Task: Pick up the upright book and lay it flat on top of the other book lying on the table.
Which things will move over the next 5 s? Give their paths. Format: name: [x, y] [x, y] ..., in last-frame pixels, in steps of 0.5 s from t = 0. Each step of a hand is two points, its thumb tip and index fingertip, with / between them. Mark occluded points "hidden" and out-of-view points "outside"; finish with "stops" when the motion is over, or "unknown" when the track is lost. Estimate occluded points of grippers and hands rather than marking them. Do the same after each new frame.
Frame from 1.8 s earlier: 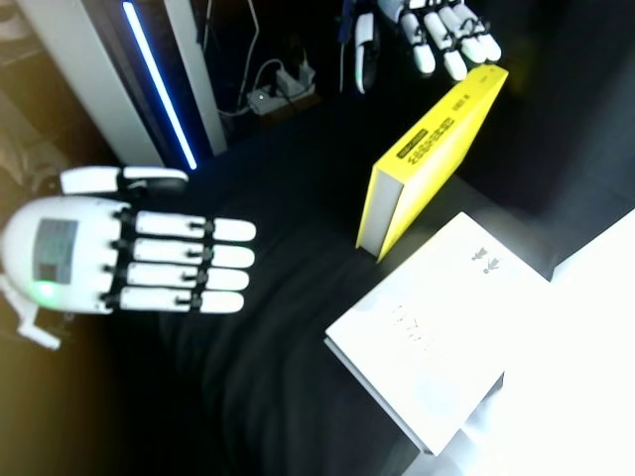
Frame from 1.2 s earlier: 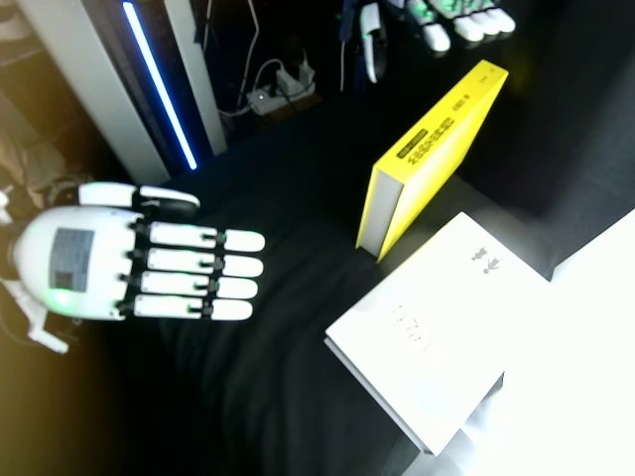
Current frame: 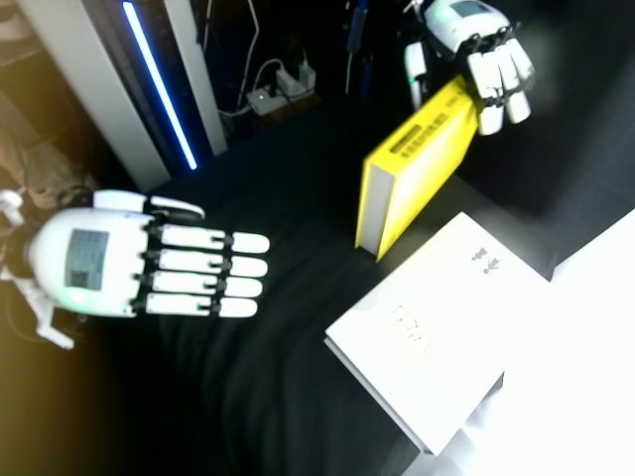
yellow book: [417, 165] [402, 146] [388, 128] [380, 144] [357, 167] [347, 159] [340, 151] [337, 151] [334, 151] [374, 179] [382, 257]
white book: [444, 328] [455, 333] [465, 337] stops
left robot hand: [203, 214]/[268, 244] [204, 213]/[269, 242] [205, 211]/[271, 239] [248, 163]/[319, 139] [294, 134]/[366, 88] [303, 149]/[348, 146] [300, 145]/[344, 144] [290, 139]/[330, 136] [280, 134]/[316, 128] [307, 134]/[362, 122] [339, 197]/[393, 191]
right robot hand: [418, 108]/[487, 133] [396, 81]/[457, 102] [374, 53]/[427, 71] [365, 67]/[415, 90] [350, 88]/[392, 119] [328, 74]/[366, 97] [326, 69]/[363, 98] [338, 56]/[395, 63] [349, 42]/[428, 29] [347, 68]/[409, 37] [345, 92]/[409, 52]

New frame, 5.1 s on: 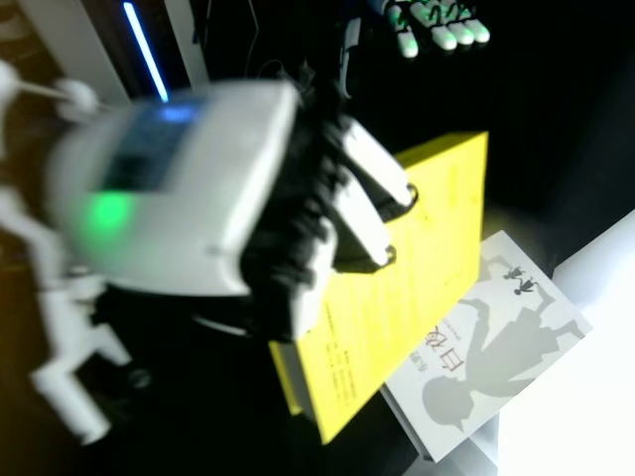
yellow book: [382, 276] [390, 273] [390, 261] [399, 267] [378, 274] [380, 271] [382, 269] [407, 281] [446, 298] [455, 304] [425, 298]
white book: [467, 338] [467, 338] [467, 338] [467, 338] [469, 338] [475, 339] [479, 339] [479, 339] [479, 339] [482, 337] [485, 334]
left robot hand: [345, 213]/[399, 208] [337, 252]/[381, 268] [338, 253]/[380, 272] [348, 253]/[399, 269] [307, 293]/[356, 318] [295, 308]/[351, 337] [298, 313]/[354, 344] [337, 325]/[389, 358] [378, 355]/[432, 389] [374, 359]/[433, 408] [329, 322]/[410, 383]
right robot hand: [345, 96]/[410, 56] [344, 93]/[410, 52] [349, 94]/[410, 52] [354, 95]/[411, 54] [358, 96]/[411, 55] [360, 97]/[413, 59] [361, 98]/[415, 62] [360, 99]/[415, 65] [359, 102]/[413, 69] [356, 103]/[413, 70] [361, 102]/[419, 65]

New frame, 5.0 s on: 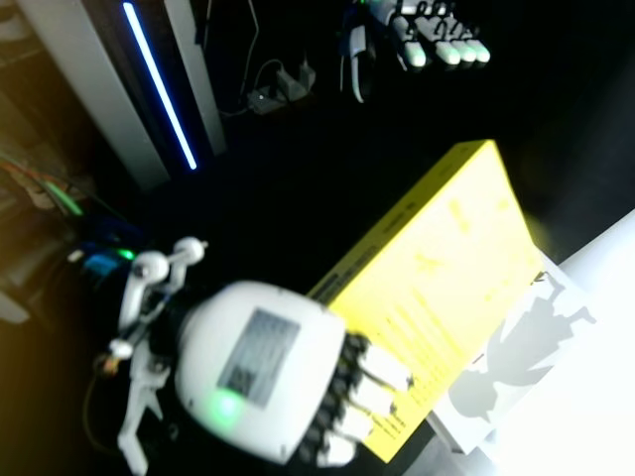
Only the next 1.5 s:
yellow book: [425, 298] [438, 309] [422, 338] [422, 338]
left robot hand: [329, 322]/[410, 383] [328, 287]/[421, 348] [321, 263]/[415, 319] [269, 190]/[360, 233]
right robot hand: [361, 102]/[419, 65] [362, 99]/[420, 64] [364, 98]/[422, 60] [370, 95]/[431, 59]

